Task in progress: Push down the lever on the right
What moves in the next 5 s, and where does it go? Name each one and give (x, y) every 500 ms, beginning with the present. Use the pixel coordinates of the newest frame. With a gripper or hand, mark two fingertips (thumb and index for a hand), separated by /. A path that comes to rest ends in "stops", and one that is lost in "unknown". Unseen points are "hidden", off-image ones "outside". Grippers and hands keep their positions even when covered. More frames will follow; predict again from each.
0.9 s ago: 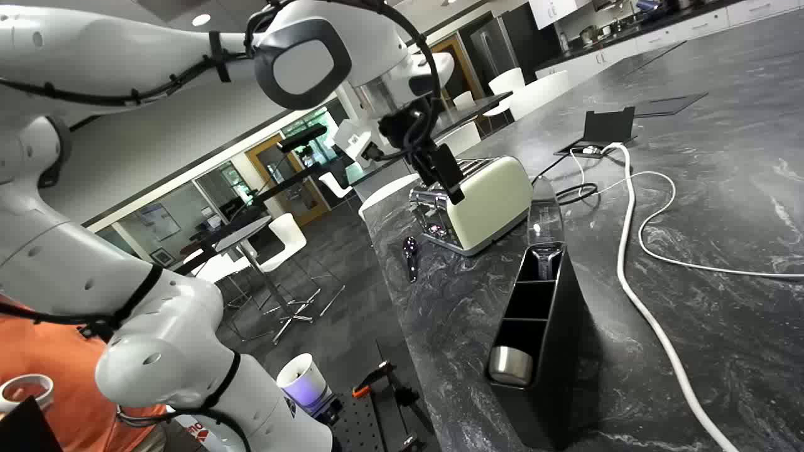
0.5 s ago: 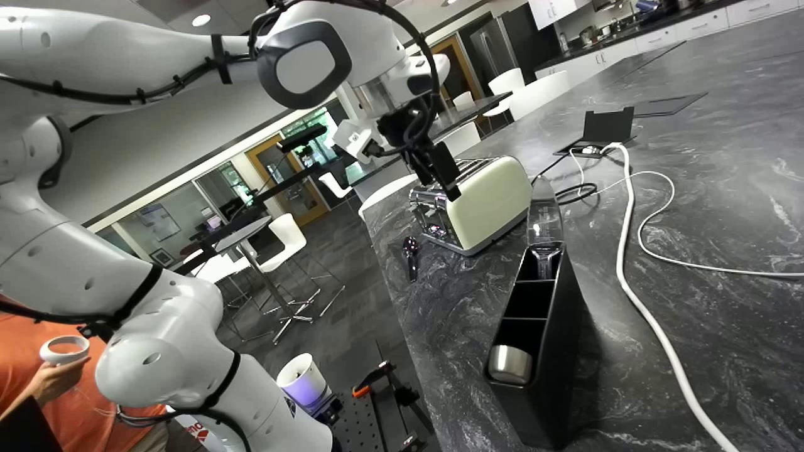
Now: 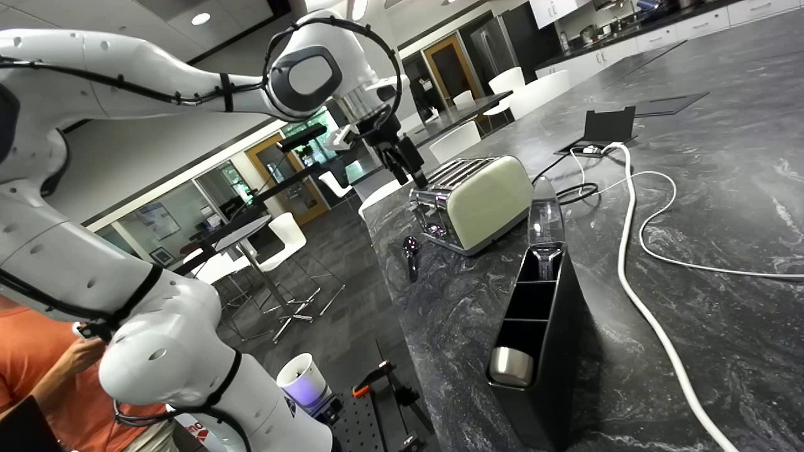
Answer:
chrome toaster lever: (427, 212) (427, 212) (427, 212) (427, 212) (427, 212) (428, 213) (430, 218) (433, 224) (436, 229) stops
human hand: (85, 336)/(107, 338) (86, 335)/(108, 338) (63, 357)/(82, 357) (70, 360)/(88, 359) (77, 363)/(94, 361) (79, 366)/(96, 364) (88, 373)/(106, 371) (97, 387)/(115, 386) (107, 400)/(125, 401) (84, 393)/(101, 396) (25, 364)/(37, 368)
gripper: (425, 185)/(406, 183) (422, 198)/(405, 196) (422, 201)/(406, 198) (415, 206)/(409, 204) (423, 204)/(423, 204) (428, 209)/(428, 209) (430, 215)/(430, 215) (436, 224)/(436, 224) (439, 231)/(439, 230) (440, 231)/(440, 231) (435, 218)/(435, 218)

